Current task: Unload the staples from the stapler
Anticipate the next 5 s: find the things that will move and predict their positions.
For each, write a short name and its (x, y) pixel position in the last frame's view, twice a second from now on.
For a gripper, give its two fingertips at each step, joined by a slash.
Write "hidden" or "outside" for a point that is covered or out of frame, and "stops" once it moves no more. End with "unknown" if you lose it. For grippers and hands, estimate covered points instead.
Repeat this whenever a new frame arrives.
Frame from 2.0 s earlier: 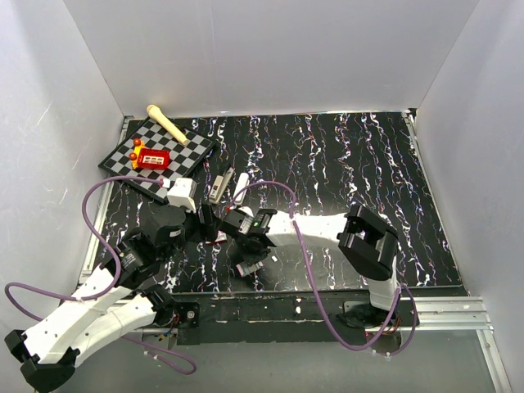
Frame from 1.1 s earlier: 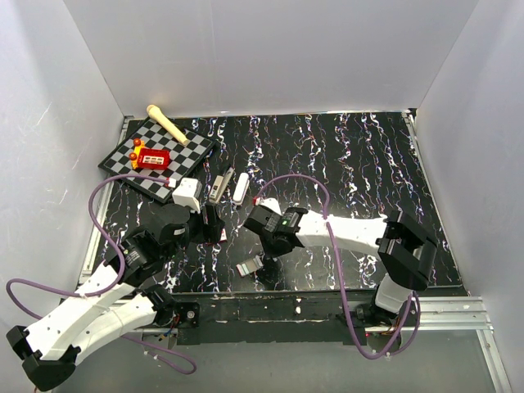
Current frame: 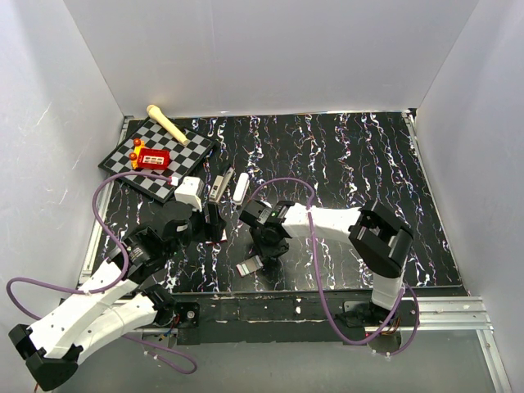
robot's right gripper: (265, 260)/(275, 256) (268, 261)/(277, 257) (268, 262)/(276, 258) (271, 262)/(280, 259) (276, 259)/(285, 256) (278, 256)/(287, 254) (272, 261)/(284, 259) (270, 262)/(282, 260) (270, 263)/(281, 262) (273, 265)/(279, 264) (275, 265)/(277, 265)

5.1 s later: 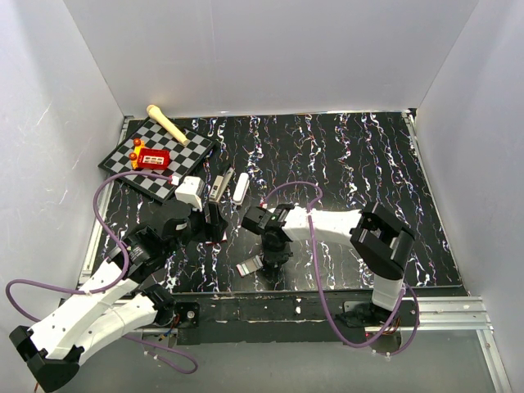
short silver staple strip: (276, 265) hidden hidden hidden hidden hidden hidden hidden hidden (258, 261) (258, 261)
robot's left gripper: (205, 218)/(226, 221) (205, 218)/(226, 221) (197, 214)/(219, 217) (177, 213)/(200, 211) (175, 213)/(199, 211) (175, 213)/(199, 211) (175, 213)/(199, 211) (176, 213)/(200, 211) (183, 214)/(207, 213) (195, 220)/(207, 219) (199, 227)/(201, 227)
robot's right gripper: (275, 265)/(277, 265) (262, 262)/(264, 261) (255, 262)/(257, 261) (249, 266)/(251, 265) (247, 266)/(249, 265) (250, 266)/(253, 265) (250, 267)/(255, 265) (251, 265)/(257, 261) (256, 257)/(263, 254) (274, 251)/(281, 248) (265, 254)/(270, 252)

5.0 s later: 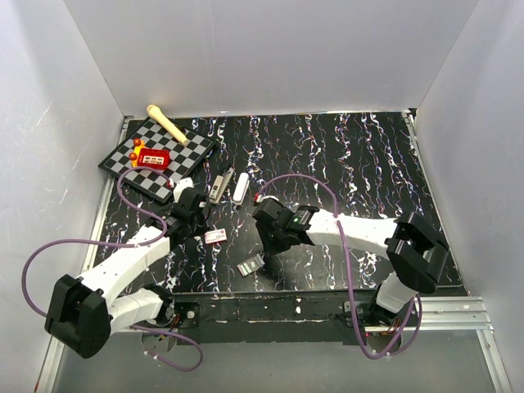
small tray of staples: (251, 265) (251, 265) (251, 265) (251, 265) (251, 265) (252, 262) (252, 250) (248, 240) (247, 233) stops
short silver staple strip: (258, 261) (258, 261) (258, 261) (258, 261) (258, 261) (259, 258) (259, 248) (256, 237) (254, 231) stops
robot's left gripper: (199, 226)/(201, 225) (200, 229)/(201, 228) (200, 229)/(201, 229) (201, 229)/(202, 228) (201, 228)/(202, 228) (201, 229)/(202, 228) (200, 236)/(201, 235) (201, 234)/(202, 233) (206, 231)/(207, 230) stops
robot's right gripper: (266, 253)/(271, 251) (263, 256)/(266, 255) (258, 257)/(261, 256) (257, 258)/(260, 256) (259, 258)/(259, 258) (258, 258)/(258, 258) (260, 239)/(260, 239) (260, 232)/(260, 232) (257, 226)/(257, 226) (253, 227)/(253, 227) (250, 230)/(250, 230)

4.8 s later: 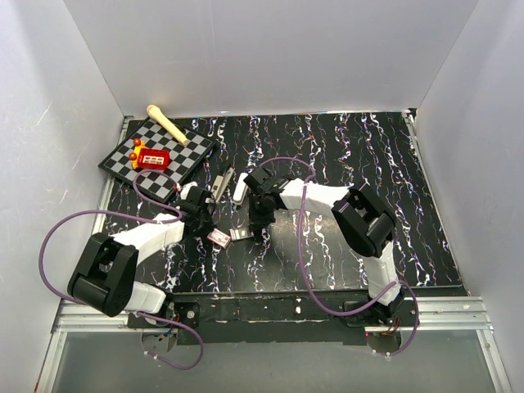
red and white staple box sleeve: (219, 238) (219, 241) (219, 244) (221, 246) (222, 247) (224, 246) (227, 246) (231, 245) (233, 245) stops
small tray of staples: (242, 233) (247, 237) (253, 247) (250, 250) (247, 249) (244, 246) stops
short silver staple strip: (250, 233) (254, 236) (260, 246) (258, 248) (254, 247) (252, 245) stops
robot's left gripper: (209, 230)/(210, 229) (210, 230)/(211, 230) (209, 236)/(209, 236) (210, 241)/(211, 241) (211, 242)/(211, 241) (212, 242)/(213, 242) (214, 243)/(215, 243) (219, 245)/(220, 245) stops
robot's right gripper: (251, 230)/(251, 230) (252, 231)/(252, 231) (263, 243)/(263, 243) (260, 247)/(260, 247) (255, 243)/(255, 243) (256, 241)/(256, 241) (255, 238)/(255, 238) (255, 239)/(255, 239) (248, 240)/(248, 240) (249, 239)/(253, 239) (258, 236)/(259, 236)

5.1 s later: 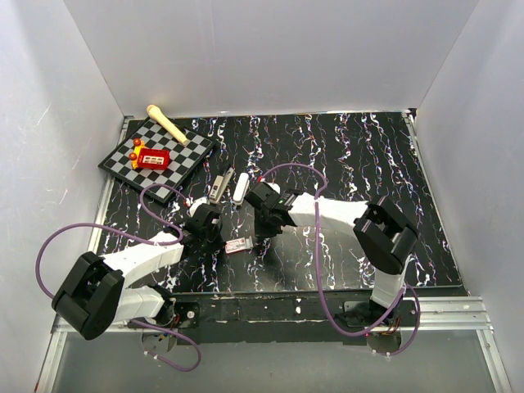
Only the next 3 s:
robot's left gripper: (222, 245)/(223, 244) (222, 245)/(223, 244) (223, 245)/(224, 244) (223, 245)/(224, 244) (219, 246)/(222, 245) (209, 222)/(226, 219) (203, 199)/(233, 194)
robot's right gripper: (260, 236)/(260, 236) (257, 241)/(257, 241) (249, 245)/(249, 245) (247, 246)/(247, 246) (260, 234)/(263, 234) (272, 215)/(287, 212) (297, 199)/(324, 193)

